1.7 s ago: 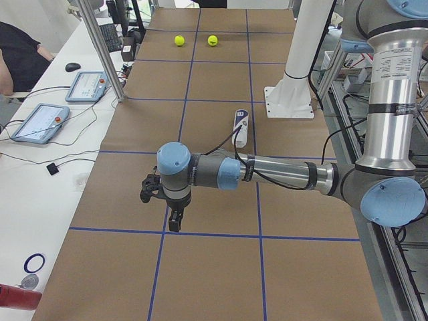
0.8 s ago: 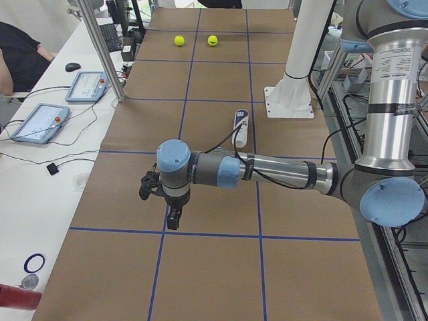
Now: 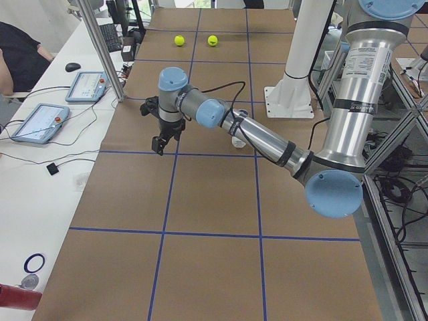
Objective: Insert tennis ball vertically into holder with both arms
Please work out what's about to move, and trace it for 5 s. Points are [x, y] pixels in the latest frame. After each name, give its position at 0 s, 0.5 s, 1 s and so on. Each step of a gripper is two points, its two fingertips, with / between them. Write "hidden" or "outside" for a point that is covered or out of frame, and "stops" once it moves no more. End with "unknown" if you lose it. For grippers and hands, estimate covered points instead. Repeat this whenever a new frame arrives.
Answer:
robot's left gripper: [161, 154]/[176, 141] [186, 115]/[203, 107] [207, 93]/[224, 88] [217, 98]/[233, 97] [224, 103]/[240, 102] [228, 105]/[244, 105] [231, 108]/[247, 108] [234, 110]/[250, 110] [235, 112]/[251, 112] stops

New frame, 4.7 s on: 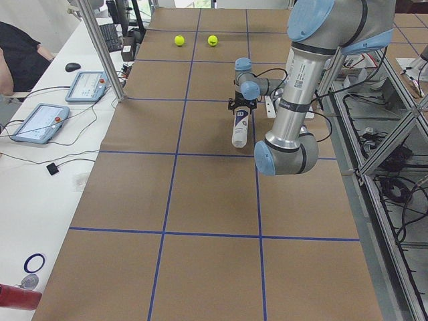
white tennis ball can: [240, 128] [240, 128] [240, 128] [240, 126] [238, 116] [232, 99] [222, 77] [214, 72] [207, 71] [202, 77] [198, 81]
robot's left gripper: [234, 114]/[250, 114] [234, 114]/[250, 114] [235, 115]/[249, 114] [236, 114]/[249, 114] [235, 106]/[247, 106] [226, 80]/[239, 80] [214, 57]/[226, 55] [203, 53]/[213, 48] [199, 55]/[208, 49] [193, 64]/[203, 57] [189, 66]/[198, 59]

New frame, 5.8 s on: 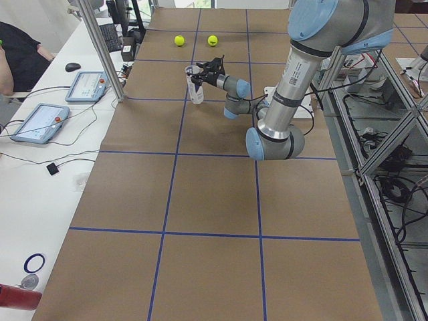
robot's left gripper: [188, 73]/[196, 65] [188, 74]/[196, 66] [188, 77]/[196, 69] [189, 78]/[197, 70] [189, 79]/[197, 70] [189, 79]/[197, 70] [189, 80]/[199, 70] [188, 76]/[199, 66] [186, 69]/[198, 60] [191, 83]/[205, 75] [193, 98]/[207, 90]

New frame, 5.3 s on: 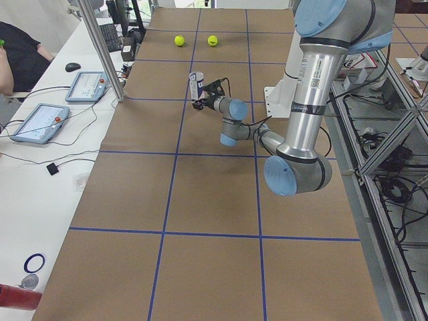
yellow tennis ball: [213, 41] [213, 41] [213, 41] [213, 41] [213, 41] [213, 41] [213, 41] [213, 41] [211, 40] [204, 35] [197, 30]
robot's right gripper: [207, 8]/[208, 3] [213, 24]/[214, 19] [216, 33]/[216, 27] [216, 37]/[215, 31] [215, 41]/[214, 35] [217, 44]/[215, 37] [214, 46]/[212, 39] [213, 46]/[212, 40] [212, 46]/[211, 41] [204, 40]/[203, 36] [197, 33]/[196, 30]

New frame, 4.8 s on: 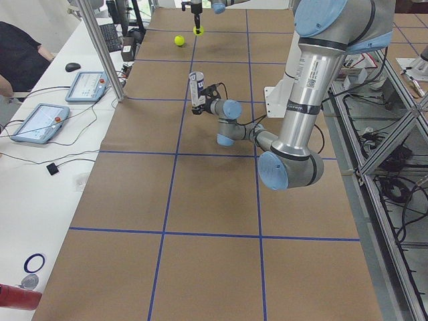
yellow tennis ball: [199, 31] [195, 28] [191, 25] stops
robot's left gripper: [194, 108]/[207, 101] [198, 106]/[210, 100] [198, 104]/[211, 98] [195, 101]/[207, 94] [194, 100]/[206, 94] [193, 102]/[205, 96] [194, 102]/[206, 96] [194, 101]/[206, 95] stops
robot's right gripper: [199, 35]/[198, 32] [193, 31]/[192, 28] [191, 29]/[190, 27] stops

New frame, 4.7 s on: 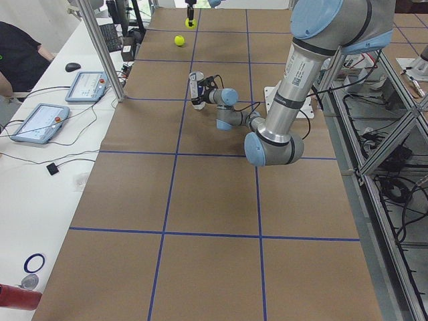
yellow tennis ball: [191, 23] [189, 22] [188, 24] [189, 31] [190, 37] [191, 45] [191, 55] [193, 61] [195, 66] stops
robot's right gripper: [191, 28]/[190, 25] [191, 27]/[189, 25] [187, 26]/[187, 25] [188, 33]/[188, 32] [190, 41]/[191, 40] [188, 49]/[189, 48] [189, 58]/[190, 57] [191, 67]/[192, 65] [193, 70]/[194, 68] stops

